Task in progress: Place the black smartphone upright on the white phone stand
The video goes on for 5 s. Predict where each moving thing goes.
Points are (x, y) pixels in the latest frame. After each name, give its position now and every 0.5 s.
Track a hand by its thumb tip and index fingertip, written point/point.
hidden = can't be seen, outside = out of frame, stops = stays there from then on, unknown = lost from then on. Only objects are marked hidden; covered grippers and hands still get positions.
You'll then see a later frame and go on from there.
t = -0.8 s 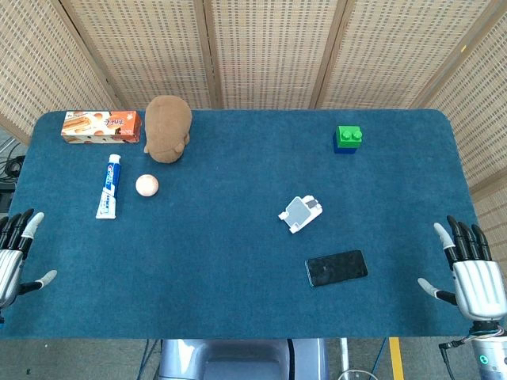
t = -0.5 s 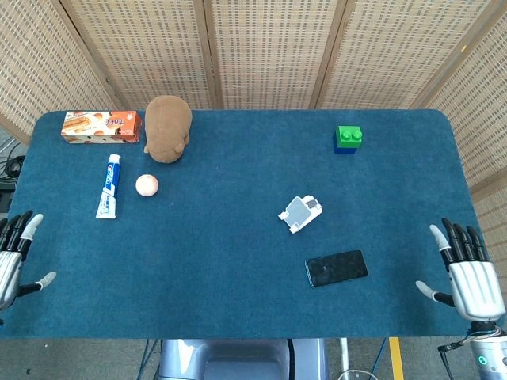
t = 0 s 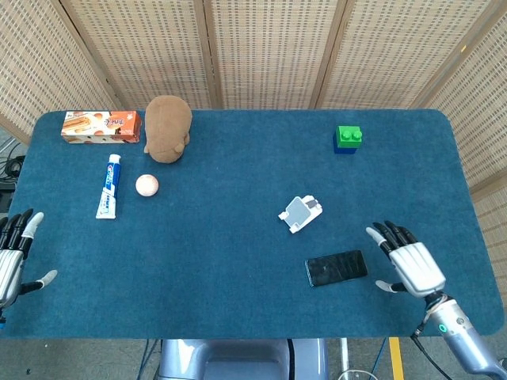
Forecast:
black smartphone: (337, 268) (337, 268) (337, 268) (337, 268) (332, 268) (321, 239) (315, 210) (313, 203) (310, 203) (306, 206) (301, 209)
right robot hand: (377, 283)/(368, 229) (356, 283)/(341, 244) (354, 285)/(337, 247) (352, 284)/(335, 248) (348, 283)/(333, 249) (337, 251)/(322, 223) (334, 220)/(304, 200) (333, 212)/(294, 195) (329, 209)/(289, 195) (326, 211)/(288, 196) (322, 212)/(285, 199)

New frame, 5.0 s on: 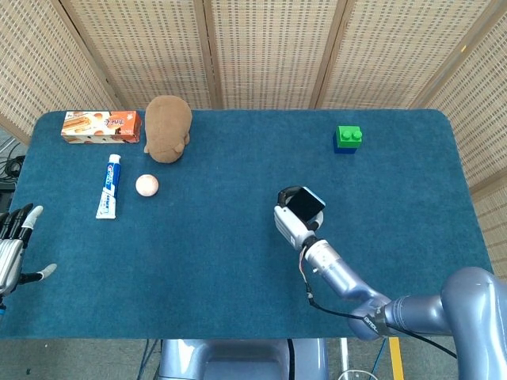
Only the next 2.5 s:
robot's right hand: (299, 198) (294, 195) (286, 197) (288, 197) (293, 195) (314, 193)

